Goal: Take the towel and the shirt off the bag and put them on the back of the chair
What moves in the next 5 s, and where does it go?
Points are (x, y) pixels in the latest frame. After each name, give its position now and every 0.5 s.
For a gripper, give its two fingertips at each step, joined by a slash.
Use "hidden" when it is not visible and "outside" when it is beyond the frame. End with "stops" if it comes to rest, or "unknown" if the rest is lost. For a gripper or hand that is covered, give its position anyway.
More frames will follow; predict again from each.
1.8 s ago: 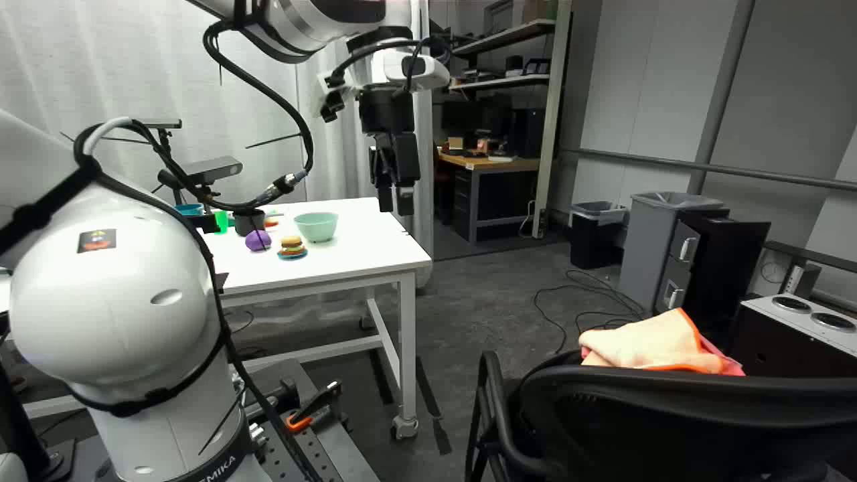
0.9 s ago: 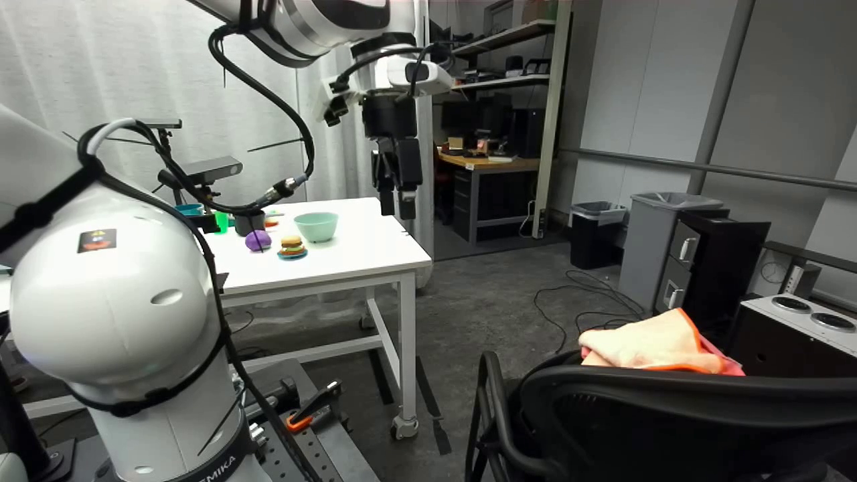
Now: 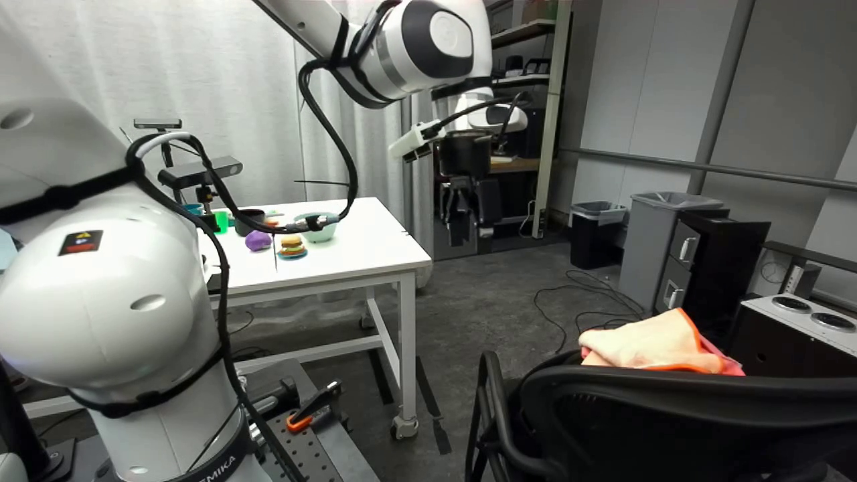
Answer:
orange towel: (652, 345) (652, 345) (652, 345) (652, 345) (651, 347) (649, 350) (648, 351) (652, 326) (656, 298) (658, 274) (663, 289)
gripper: (483, 252)/(458, 245) (537, 271)/(508, 261) (592, 298)/(559, 288) (638, 326)/(600, 315) (670, 356)/(628, 341) (677, 370)/(644, 358) (663, 369)/(657, 367) (673, 337)/(672, 337) (674, 261)/(673, 261) (678, 221)/(677, 221) (686, 235)/(685, 234)

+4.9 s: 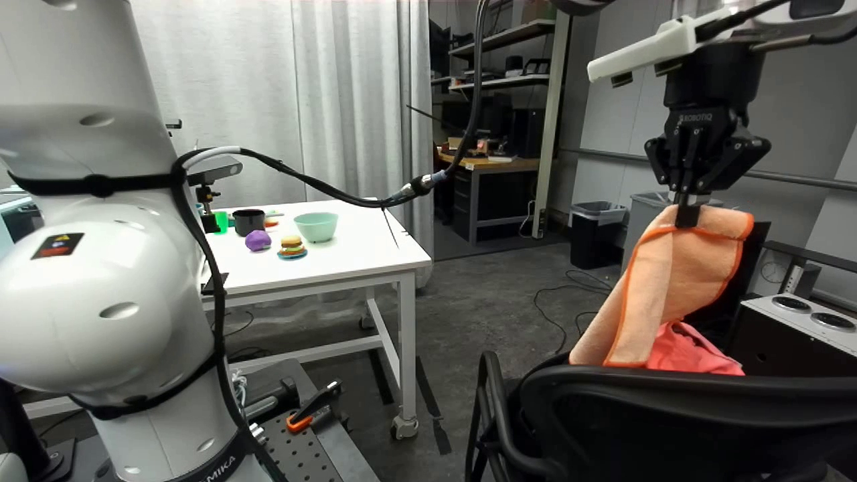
orange towel: (666, 283) (649, 330) (645, 365) (643, 398) stops
gripper: (688, 227)/(686, 227) (663, 304)/(662, 304) (682, 351)/(680, 351) (739, 376)/(680, 359) (738, 337)/(658, 314) (676, 301)/(621, 281) (670, 309)/(619, 290) (683, 330)/(633, 310) (685, 349)/(645, 332) (677, 335)/(667, 331) (676, 317)/(674, 317)

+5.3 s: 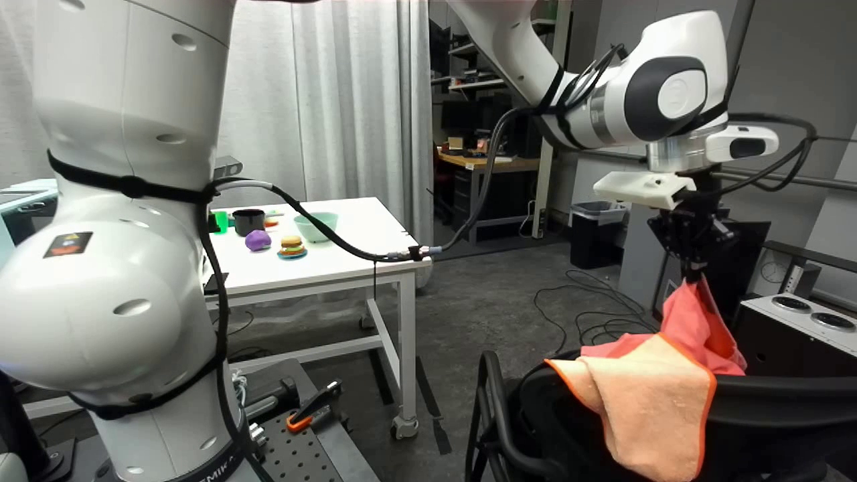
coral red shirt: (682, 339) (717, 312) (753, 285) (801, 321) (843, 347) (834, 312) (813, 268) (766, 261) (829, 316) (833, 328) (826, 333)
gripper: (692, 282)/(691, 281) (763, 195)/(761, 195) outside outside outside outside outside (845, 98)/(845, 98) outside outside outside

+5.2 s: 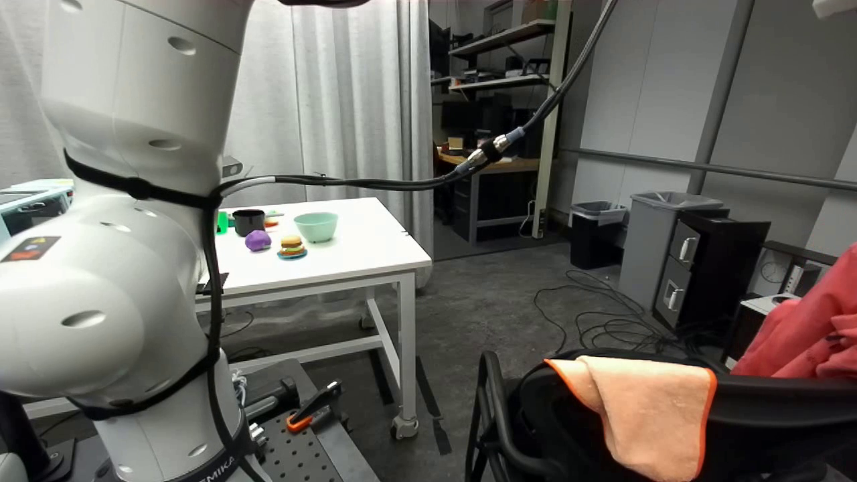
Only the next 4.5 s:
coral red shirt: (823, 335) (829, 353) (831, 366) (832, 391) (831, 407) stops
gripper: outside outside outside outside outside outside outside outside/(843, 128) outside/(834, 130) outside/(834, 130)

